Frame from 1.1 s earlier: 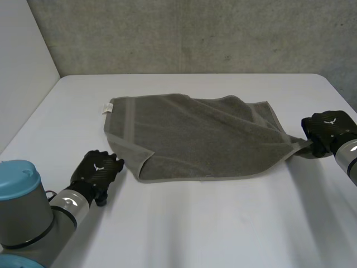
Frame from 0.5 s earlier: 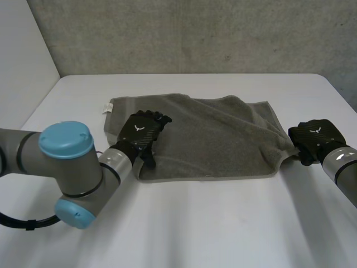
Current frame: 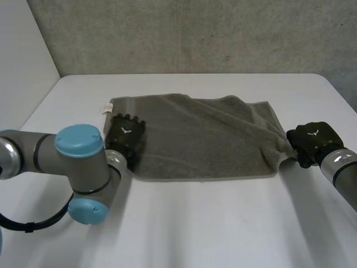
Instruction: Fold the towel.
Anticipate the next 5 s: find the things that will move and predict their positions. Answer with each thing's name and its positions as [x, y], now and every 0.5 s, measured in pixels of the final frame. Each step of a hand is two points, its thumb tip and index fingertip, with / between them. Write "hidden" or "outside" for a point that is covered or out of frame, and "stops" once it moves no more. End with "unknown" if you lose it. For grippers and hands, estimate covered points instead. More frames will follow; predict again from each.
grey towel: [197, 138] [194, 140] [193, 140] [194, 139] [197, 142] [199, 147] [202, 152] [201, 150] [199, 147] [198, 147] [212, 148]
left robot hand: [133, 166]/[143, 123] [112, 172]/[129, 127] [110, 187]/[131, 144] [114, 174]/[131, 140] [111, 165]/[127, 134] [104, 163]/[120, 131] [96, 160]/[114, 127] [105, 146]/[122, 110] [113, 141]/[127, 96] [108, 154]/[117, 100] [110, 153]/[113, 97]
right robot hand: [303, 165]/[289, 138] [299, 167]/[284, 139] [298, 168]/[282, 140] [298, 168]/[282, 140] [303, 164]/[285, 137] [309, 157]/[290, 133] [316, 151]/[295, 129] [305, 138]/[287, 108] [298, 142]/[281, 102] [306, 166]/[287, 130] [303, 170]/[288, 142]

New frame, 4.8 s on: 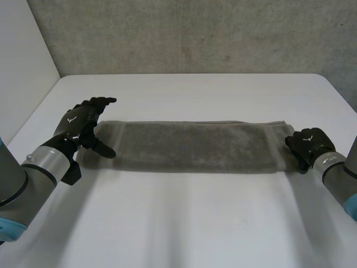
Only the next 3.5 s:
grey towel: [196, 147] [237, 150] [207, 152] [202, 154] [200, 155] [185, 155] [181, 155] [181, 157]
left robot hand: [113, 155]/[114, 100] [107, 151]/[112, 94] [109, 141]/[117, 84] [152, 150]/[167, 98] [156, 154]/[171, 101] [114, 125]/[120, 66] [140, 138]/[142, 84] [168, 178]/[174, 132]
right robot hand: [303, 170]/[288, 142] outside [161, 173]/[144, 152] [228, 182]/[211, 141] [227, 163]/[214, 136] [164, 173]/[145, 157] [197, 165]/[179, 115] [201, 178]/[189, 136]

